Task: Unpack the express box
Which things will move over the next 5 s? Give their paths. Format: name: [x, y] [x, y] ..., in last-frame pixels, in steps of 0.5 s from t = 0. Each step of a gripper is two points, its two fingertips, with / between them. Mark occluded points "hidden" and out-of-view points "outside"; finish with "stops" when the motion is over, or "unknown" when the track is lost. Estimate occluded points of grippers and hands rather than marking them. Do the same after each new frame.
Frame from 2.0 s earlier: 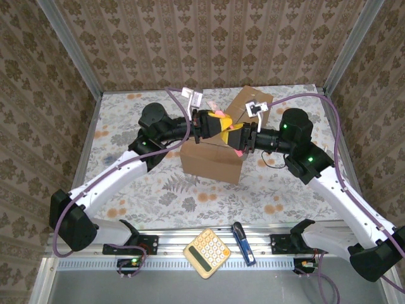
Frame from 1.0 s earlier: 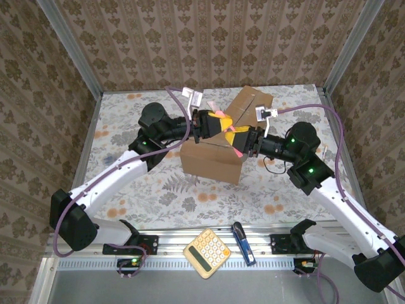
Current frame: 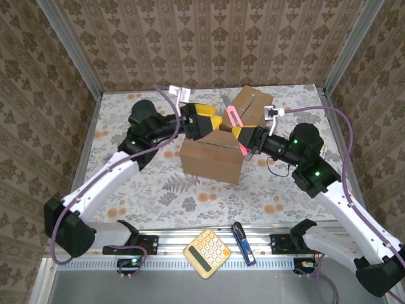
pink utility knife: [237, 129] [258, 137] [264, 144] [264, 147] [263, 150] [263, 153] [262, 158] [261, 163] [260, 166] [262, 161] [259, 163]
robot's left gripper: [216, 110]/[221, 119] [179, 121]/[199, 121] [178, 129]/[199, 129] [181, 131]/[201, 133] [183, 132]/[201, 134] [185, 132]/[202, 134] stops
robot's right gripper: [234, 128]/[235, 128] [256, 134]/[258, 135] [260, 143]/[262, 144] [259, 145]/[261, 146] [259, 145]/[261, 146] [259, 150]/[260, 151] [258, 162]/[260, 164] [257, 163]/[258, 165] [256, 163]/[257, 165] [257, 159]/[259, 161] [254, 161]/[256, 163]

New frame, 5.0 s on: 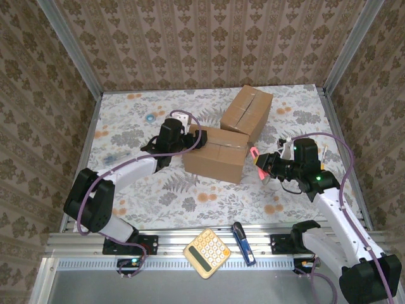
pink utility knife: [259, 163] [259, 164] [258, 165] [256, 166] [255, 169] [254, 172] [252, 176] [251, 180] [255, 185] [263, 185] [269, 182]
robot's left gripper: [187, 132]/[204, 134] [187, 132]/[204, 134] [187, 132]/[204, 134] [188, 132]/[204, 134] [188, 132]/[204, 134] [188, 132]/[205, 133] [188, 132]/[205, 133] [188, 132]/[205, 133] [188, 132]/[205, 133] [186, 127]/[206, 130] [183, 102]/[202, 105]
robot's right gripper: [254, 161]/[256, 163] [255, 162]/[256, 164] [253, 163]/[255, 164] [251, 164]/[253, 166] [250, 168]/[252, 170] [248, 171]/[250, 173] [247, 175]/[249, 177] [245, 179]/[247, 181] [246, 185]/[248, 186] [259, 184]/[261, 185] [266, 180]/[270, 182]

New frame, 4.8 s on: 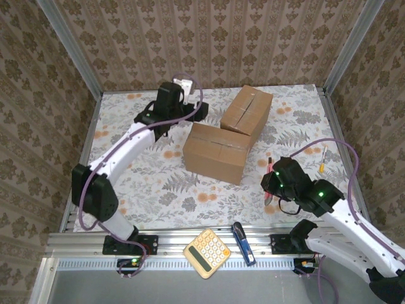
pink utility knife: [269, 181] [268, 182] [264, 180] [253, 172] [231, 156] [214, 140] [207, 132] [216, 132] [231, 134] [237, 141] [229, 159]
taped cardboard box: [216, 154] [217, 156] [218, 164] [215, 171] [203, 170] [195, 164] [194, 160] [194, 162] [193, 164] stops
robot's left gripper: [184, 103]/[204, 107] [182, 113]/[199, 116] [171, 135]/[188, 139] [171, 153]/[189, 158] [160, 164]/[178, 168] [154, 170]/[173, 171] [161, 173]/[180, 175] [165, 168]/[187, 171] [154, 156]/[179, 159] [154, 138]/[175, 137] [162, 141]/[182, 141]
robot's right gripper: [265, 181]/[268, 182] [265, 183]/[268, 184] [260, 181]/[264, 183] [251, 174]/[254, 176] [230, 166]/[233, 167] [215, 147]/[218, 147] [205, 135]/[208, 134] [200, 127]/[202, 126] [214, 123]/[217, 122] [242, 153]/[245, 153] [232, 165]/[236, 164]

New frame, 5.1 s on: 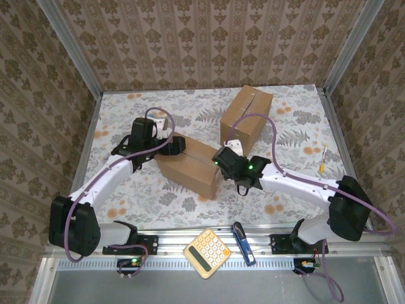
pink utility knife: [228, 162] [227, 152] [229, 145] [235, 157] [241, 169] [239, 173] [237, 174] [236, 174] stops
robot's right gripper: [230, 164]/[234, 164] [231, 154]/[234, 154] [231, 149]/[234, 148] [238, 148]/[242, 148] [239, 170]/[241, 171] [233, 174]/[236, 174] [232, 174]/[234, 175] [232, 174]/[234, 175] [231, 173]/[233, 174] [230, 174]/[232, 175] [228, 176]/[231, 176]

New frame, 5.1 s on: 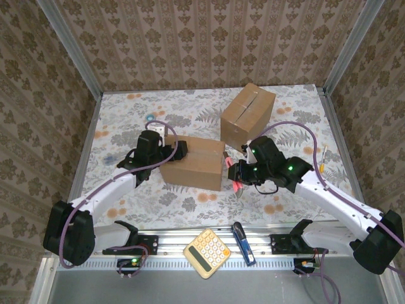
pink utility knife: [233, 175] [231, 178] [230, 182] [228, 186] [235, 184] [242, 183] [249, 182] [255, 182] [255, 181] [252, 181] [249, 180]
robot's left gripper: [162, 146]/[183, 145] [163, 147]/[183, 146] [163, 147]/[183, 146] [163, 147]/[183, 146] [163, 147]/[184, 146] [163, 147]/[184, 146] [163, 145]/[184, 145] [164, 142]/[185, 143] [164, 136]/[185, 138] [158, 138]/[180, 140] [150, 172]/[167, 171]
robot's right gripper: [228, 176]/[230, 177] [226, 179]/[229, 180] [224, 183]/[227, 184] [223, 189]/[225, 190] [221, 196]/[224, 197] [228, 200]/[231, 201] [246, 183]/[248, 184] [250, 183]/[253, 184] [248, 183]/[250, 184] [248, 182]/[251, 185] [243, 174]/[258, 186]

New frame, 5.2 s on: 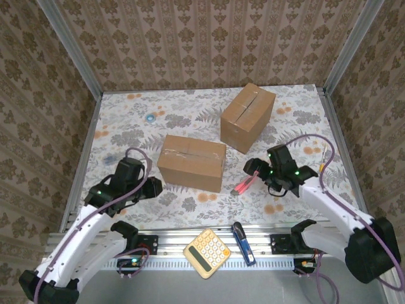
taped cardboard box: [192, 163] [194, 163] [197, 161] [200, 160] [200, 160] [200, 160] [201, 159] [202, 158] stops
robot's left gripper: [158, 186]/[161, 186] [171, 180]/[171, 180] [169, 159]/[169, 159] [166, 157]/[170, 156] [163, 157]/[179, 150] [176, 156]/[190, 148] [179, 154]/[191, 148] stops
robot's right gripper: [247, 169]/[266, 180] [220, 138]/[241, 135] [199, 136]/[218, 132] [197, 145]/[216, 145] [200, 146]/[218, 149] [200, 146]/[218, 149] [200, 147]/[218, 150] [199, 147]/[220, 146] [201, 150]/[223, 146] [204, 148]/[226, 141] [205, 147]/[225, 138]

